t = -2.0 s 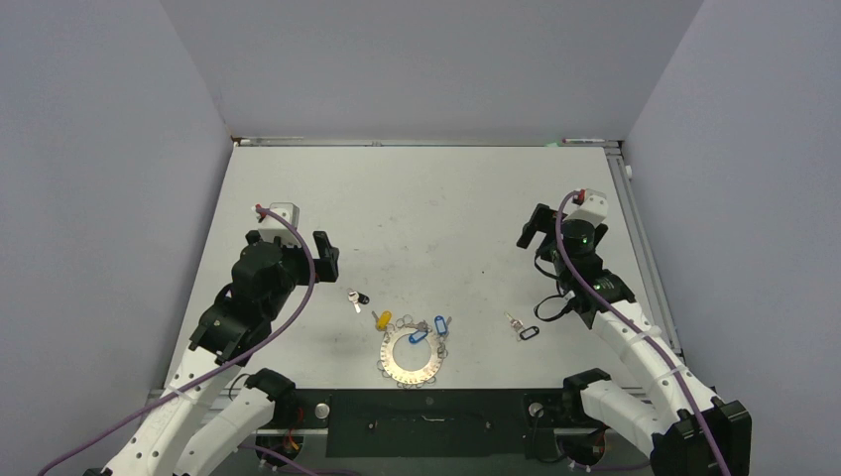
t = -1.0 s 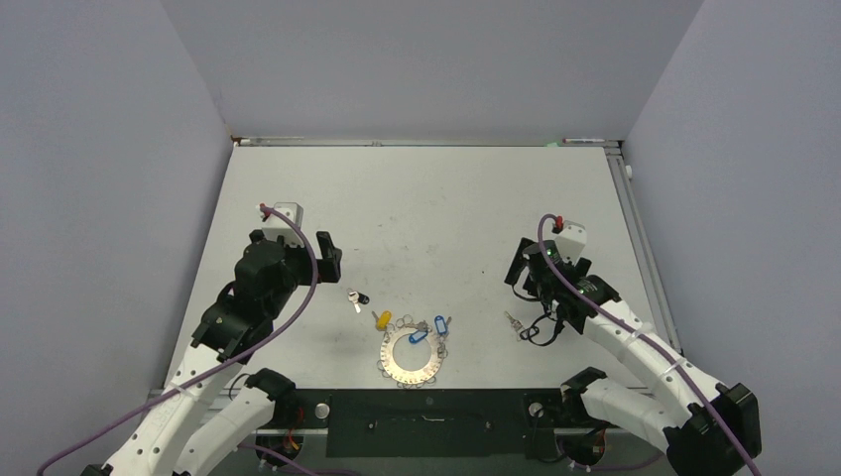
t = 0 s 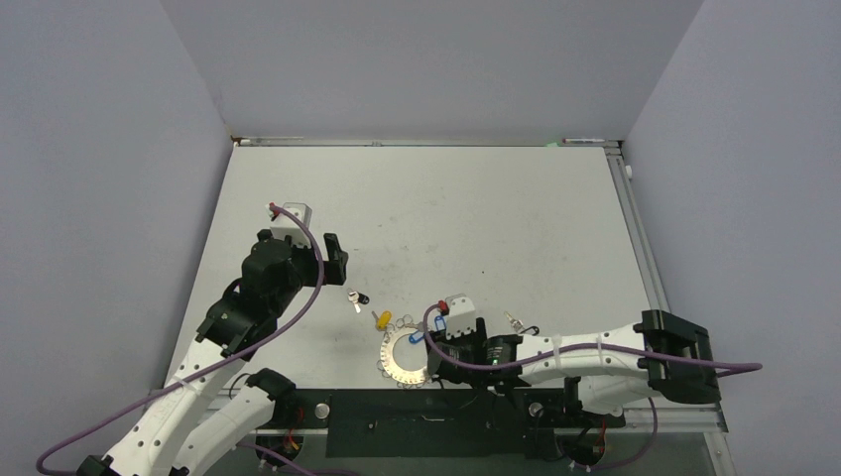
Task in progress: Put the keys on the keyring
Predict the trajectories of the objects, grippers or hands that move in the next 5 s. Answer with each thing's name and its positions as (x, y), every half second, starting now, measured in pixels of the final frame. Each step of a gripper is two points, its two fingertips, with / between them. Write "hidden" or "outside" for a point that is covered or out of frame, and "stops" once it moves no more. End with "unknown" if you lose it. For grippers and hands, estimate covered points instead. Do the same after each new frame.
robot's left gripper: (301, 250)/(345, 254) (306, 251)/(348, 256) (308, 252)/(349, 257) (307, 253)/(348, 258) (308, 253)/(348, 258) (308, 253)/(349, 259) (308, 253)/(349, 259) (309, 253)/(350, 259) (332, 253)/(364, 267) (376, 275)/(386, 300) (398, 313)/(399, 334)
robot's right gripper: (434, 361)/(465, 351) (417, 400)/(439, 375) (426, 386)/(446, 358) (433, 385)/(445, 362) (429, 389)/(434, 375) (429, 381)/(431, 377) (429, 372)/(430, 369) (429, 365)/(431, 362) (426, 345)/(428, 341) (427, 339)/(429, 335) (423, 347)/(425, 342)

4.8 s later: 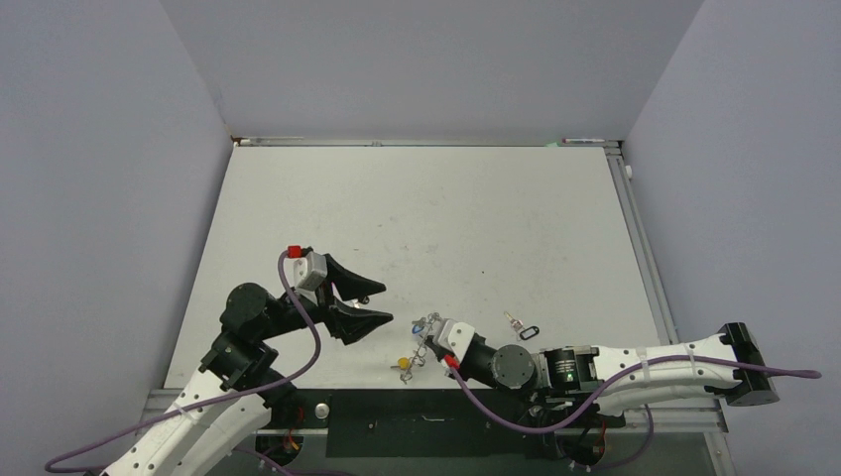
large metal keyring disc with tags: (420, 348) (421, 358) (420, 362) (418, 362) (419, 364) (417, 366) (415, 368) (416, 367) (409, 363) (401, 365) (400, 371)
robot's left gripper: (385, 287)/(392, 314) (401, 321)/(401, 341) (407, 336)/(407, 348) (412, 341)/(411, 352) (414, 345)/(414, 355) (412, 343)/(412, 355) (413, 345)/(413, 354) (414, 346)/(414, 355) (410, 349)/(410, 353) (396, 345)/(396, 349) (391, 365)/(391, 368)
robot's right gripper: (425, 341)/(427, 337) (423, 350)/(424, 345) (420, 354)/(421, 349) (418, 357)/(419, 352) (417, 357)/(418, 352) (416, 358)/(417, 353) (416, 358)/(417, 353) (413, 360)/(414, 355) (412, 363)/(414, 351) (419, 369)/(427, 336) (417, 369)/(424, 338)

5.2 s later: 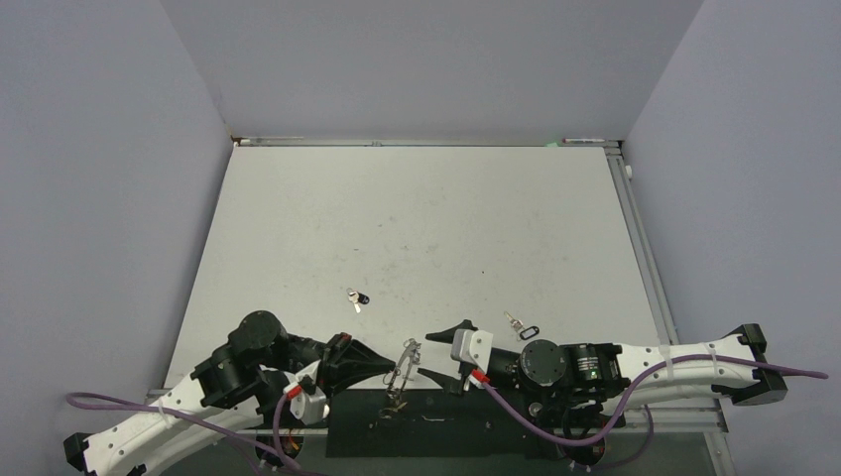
large metal keyring disc with tags: (401, 373) (402, 363) (410, 350) (406, 348) stops
robot's left gripper: (394, 365)/(394, 369) (401, 348)/(401, 351) (396, 314)/(397, 317) (395, 309)/(396, 311) (397, 322)/(398, 324) stops
robot's right gripper: (418, 368)/(424, 337) (424, 340)/(438, 313) (473, 288)/(502, 281) (483, 286)/(511, 284) (490, 294)/(525, 297) (504, 311)/(533, 317) (509, 327)/(529, 333) (511, 334)/(526, 338) (512, 333)/(523, 335) (514, 337)/(521, 339) (516, 340)/(520, 340)

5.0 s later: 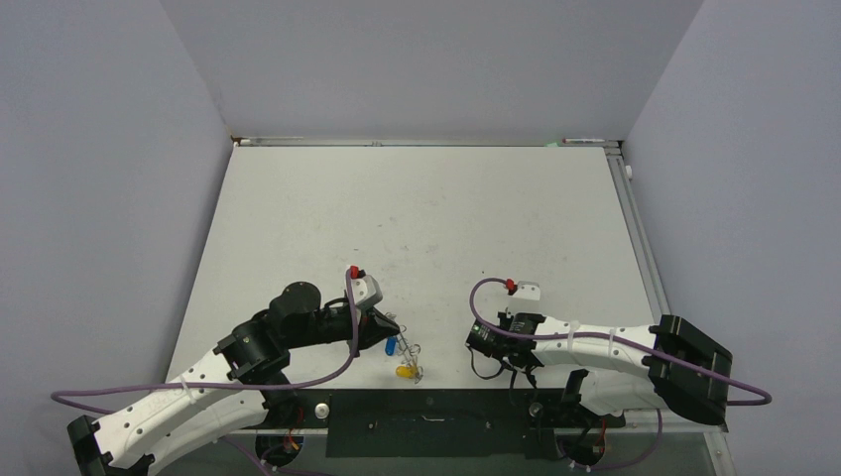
key with black tag: hidden hidden hidden hidden hidden hidden (459, 313) (441, 325) (415, 336) (415, 337) (419, 343)
robot's right gripper: (516, 340)/(519, 340) (510, 337)/(529, 339) (513, 337)/(524, 338) (514, 336)/(521, 337) (515, 336)/(519, 336) (503, 329)/(506, 329) (466, 302)/(470, 301) (441, 326)/(444, 323) (410, 340)/(412, 336) (415, 335)/(416, 330) (421, 334)/(421, 329)

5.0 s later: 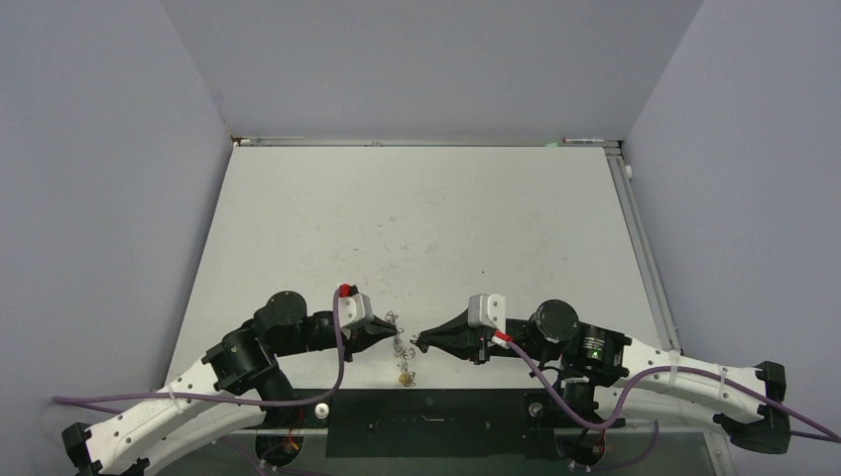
large metal keyring disc with tags: (399, 347) (394, 326) (395, 326) (398, 329) stops
key with black tag: (419, 343) (422, 337) (422, 332) (421, 325) (416, 328) (410, 330) (409, 328) (409, 325) (410, 323) stops
robot's left gripper: (396, 328)/(396, 331) (390, 304)/(391, 307) (392, 308)/(393, 311) (396, 312)/(397, 315) stops
robot's right gripper: (420, 339)/(420, 333) (422, 335)/(423, 330) (425, 322)/(426, 317) (415, 323)/(416, 318) (409, 326)/(409, 321) (408, 325)/(409, 320) (408, 320)/(409, 315) (408, 317)/(409, 312) (408, 316)/(409, 311) (408, 312)/(409, 308) (412, 318)/(414, 314)

